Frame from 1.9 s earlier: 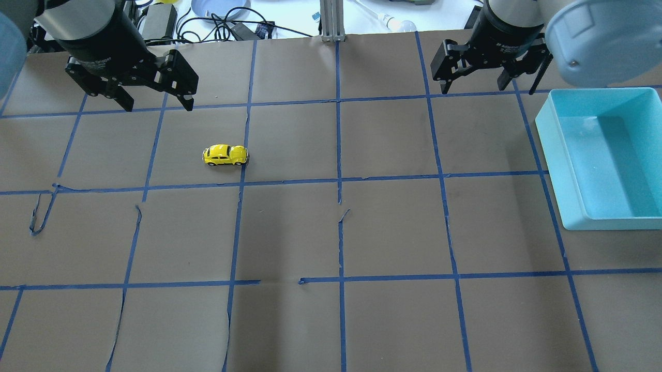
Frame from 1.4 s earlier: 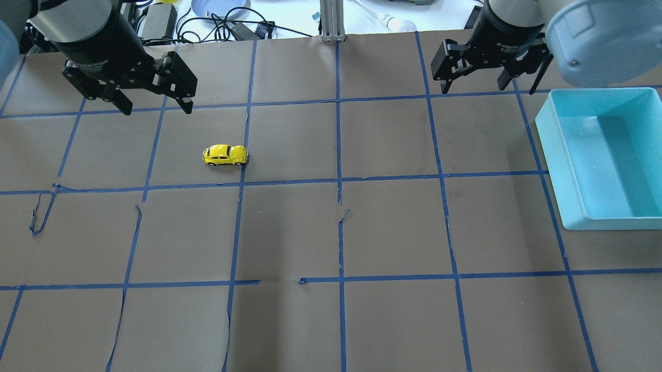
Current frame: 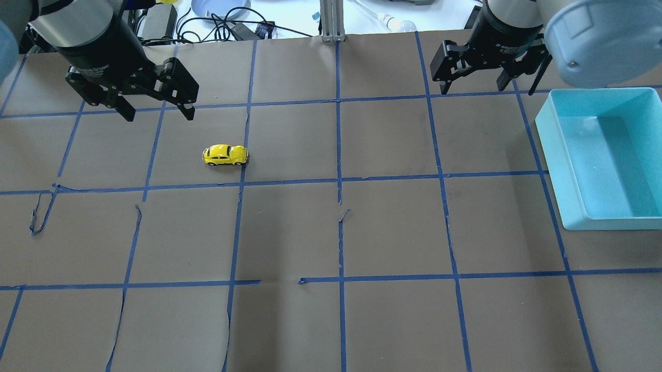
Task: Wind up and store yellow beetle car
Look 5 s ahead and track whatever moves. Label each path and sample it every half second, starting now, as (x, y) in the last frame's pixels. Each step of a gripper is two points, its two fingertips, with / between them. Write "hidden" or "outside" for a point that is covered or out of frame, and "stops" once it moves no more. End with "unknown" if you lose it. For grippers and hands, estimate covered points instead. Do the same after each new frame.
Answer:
robot's left gripper: (136, 117)/(190, 115) (135, 117)/(189, 116) (136, 115)/(189, 117) (137, 115)/(190, 117) (137, 115)/(190, 117) (136, 115)/(189, 118) (136, 116)/(189, 118) (134, 114)/(187, 117) (154, 109)/(195, 122) (180, 119)/(208, 138) (199, 123)/(213, 150)

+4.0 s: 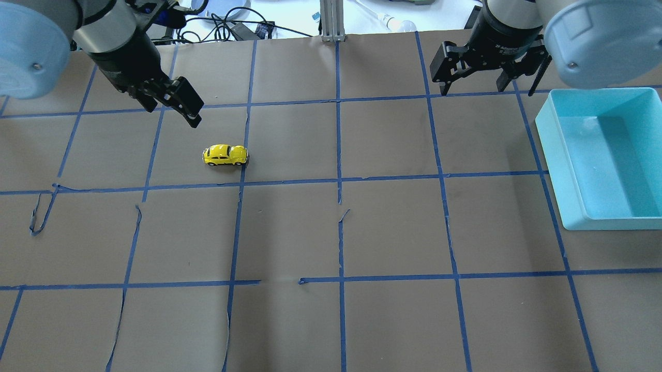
yellow beetle toy car: (225, 155) (225, 155) (225, 155) (225, 155) (225, 155) (225, 155) (225, 155) (225, 155) (219, 155) (209, 156) (195, 159)
robot's left gripper: (155, 110)/(196, 123) (181, 119)/(209, 139) (200, 123)/(213, 150) (215, 132)/(216, 161) (219, 133)/(215, 160) (224, 134)/(221, 161) (226, 139)/(225, 162) (226, 143)/(225, 161) (220, 146)/(219, 160) (207, 148)/(207, 162) (195, 152)/(194, 166)

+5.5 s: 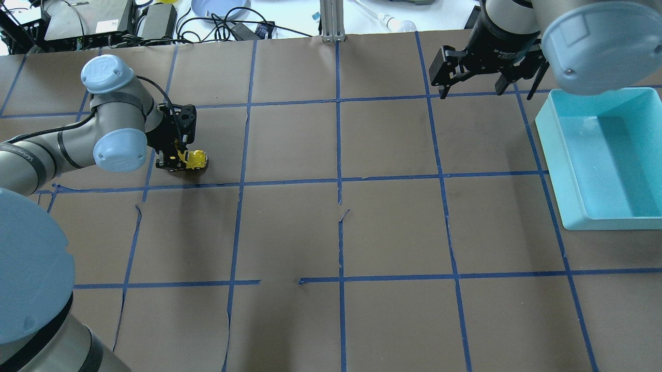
yellow beetle toy car: (186, 160) (170, 162) (167, 163) (217, 162) (305, 160) (381, 159) (414, 158) (421, 158) stops
robot's left gripper: (185, 153)/(184, 167) (167, 155)/(165, 169) (161, 156)/(158, 172) (159, 145)/(155, 175) (175, 134)/(175, 165) (195, 123)/(206, 153) (181, 114)/(215, 134) (154, 122)/(204, 126) (140, 123)/(195, 121) (134, 116)/(189, 116) (128, 93)/(183, 94)
robot's right gripper: (444, 94)/(496, 91) (444, 94)/(496, 91) (443, 94)/(495, 91) (444, 94)/(496, 91) (444, 95)/(496, 92) (444, 95)/(496, 92) (444, 98)/(495, 93) (439, 120)/(479, 99) (434, 146)/(453, 116) (415, 149)/(423, 120) (416, 162)/(419, 132)

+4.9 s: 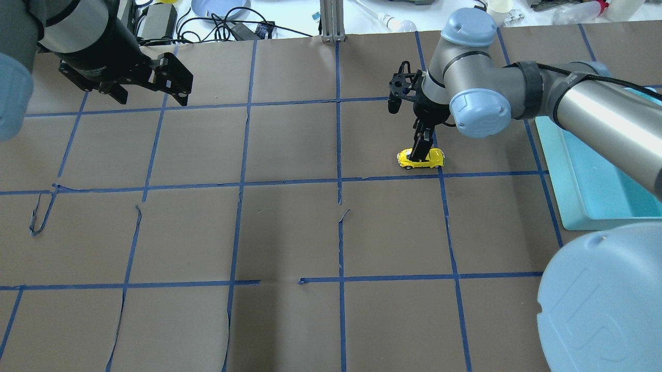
yellow beetle toy car: (421, 158) (421, 158) (422, 159) (426, 148) (431, 133) (484, 109) (549, 102) (589, 120) (606, 146) (620, 171) (607, 178)
robot's left gripper: (129, 99)/(184, 100) (124, 78)/(179, 78) (126, 80)/(182, 80) (128, 80)/(184, 81) stops
robot's right gripper: (414, 159)/(418, 129) (419, 168)/(418, 139) (416, 173)/(414, 146) (417, 166)/(416, 150) (425, 143)/(424, 126) (479, 111)/(481, 93) (538, 107)/(543, 89) (594, 127)/(601, 111) (624, 161)/(633, 147) (609, 174)/(613, 159) (592, 183)/(597, 167)

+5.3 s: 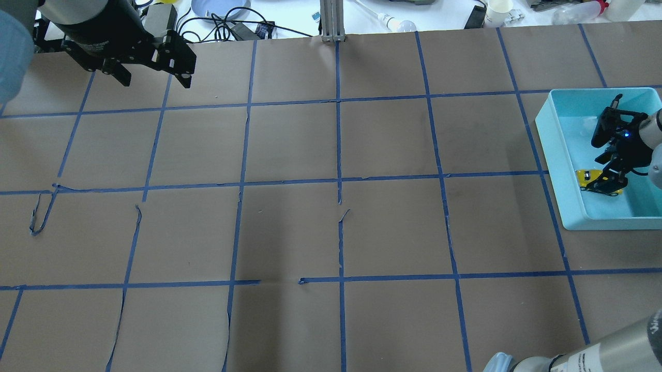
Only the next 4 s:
robot's right gripper: (592, 186)/(600, 162) (602, 175)/(615, 143) (607, 130)/(617, 95) (584, 87)/(593, 45) (520, 101)/(551, 66) (464, 103)/(518, 88) (454, 85)/(513, 82) (452, 78)/(511, 76) (452, 77)/(510, 76)

